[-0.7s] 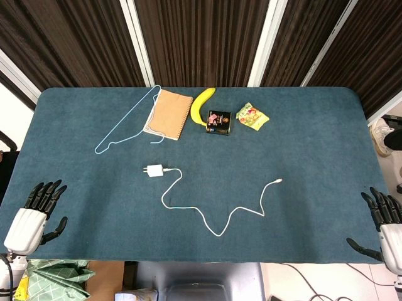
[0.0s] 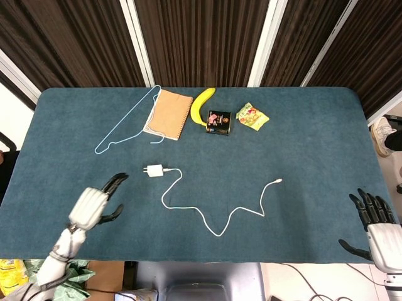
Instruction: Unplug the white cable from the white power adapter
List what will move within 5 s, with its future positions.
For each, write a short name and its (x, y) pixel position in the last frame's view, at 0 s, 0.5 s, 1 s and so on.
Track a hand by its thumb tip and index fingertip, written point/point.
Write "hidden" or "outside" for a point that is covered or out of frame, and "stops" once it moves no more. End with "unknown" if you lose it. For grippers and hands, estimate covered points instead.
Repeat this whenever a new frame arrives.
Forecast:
white power adapter: (155, 171) (155, 171) (155, 171) (156, 172) (164, 179) (169, 192) (164, 193) (164, 193) stops
white cable: (217, 203) (217, 203) (217, 203) (217, 204) (219, 206) (219, 210) stops
left robot hand: (122, 205)/(128, 176) (148, 185)/(153, 160) (155, 180)/(158, 161) (158, 178)/(158, 165) (165, 185)/(165, 171) (171, 199)/(171, 185) (166, 199)/(167, 186) stops
right robot hand: (339, 240)/(350, 194) (339, 238)/(348, 192) (339, 237)/(349, 192) (339, 236)/(349, 192) (327, 236)/(334, 191) (267, 217)/(269, 187) (220, 201)/(222, 182) (197, 198)/(199, 184) (184, 200)/(186, 188) (177, 200)/(180, 190) (175, 199)/(177, 192)

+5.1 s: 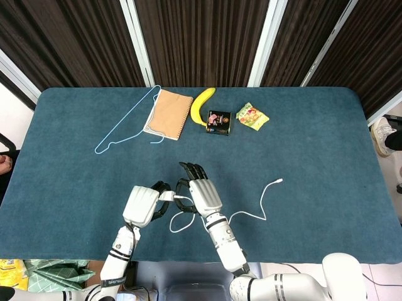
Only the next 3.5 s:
white power adapter: (166, 196) (165, 195) (163, 190) (160, 186) (157, 187) (161, 185) (165, 181) (166, 180)
white cable: (219, 212) (219, 212) (224, 209) (231, 205) (239, 200) stops
left robot hand: (168, 201)/(169, 187) (168, 201)/(169, 187) (164, 196)/(166, 182) (161, 191)/(162, 179) (158, 194)/(160, 180) (158, 195)/(163, 177) (144, 200)/(152, 174) (126, 204)/(133, 172)
right robot hand: (175, 199)/(177, 193) (174, 199)/(176, 193) (192, 191)/(194, 185) (216, 183)/(217, 177) (245, 178)/(246, 171) (251, 180)/(252, 160) (277, 195)/(280, 159) (310, 211)/(317, 167)

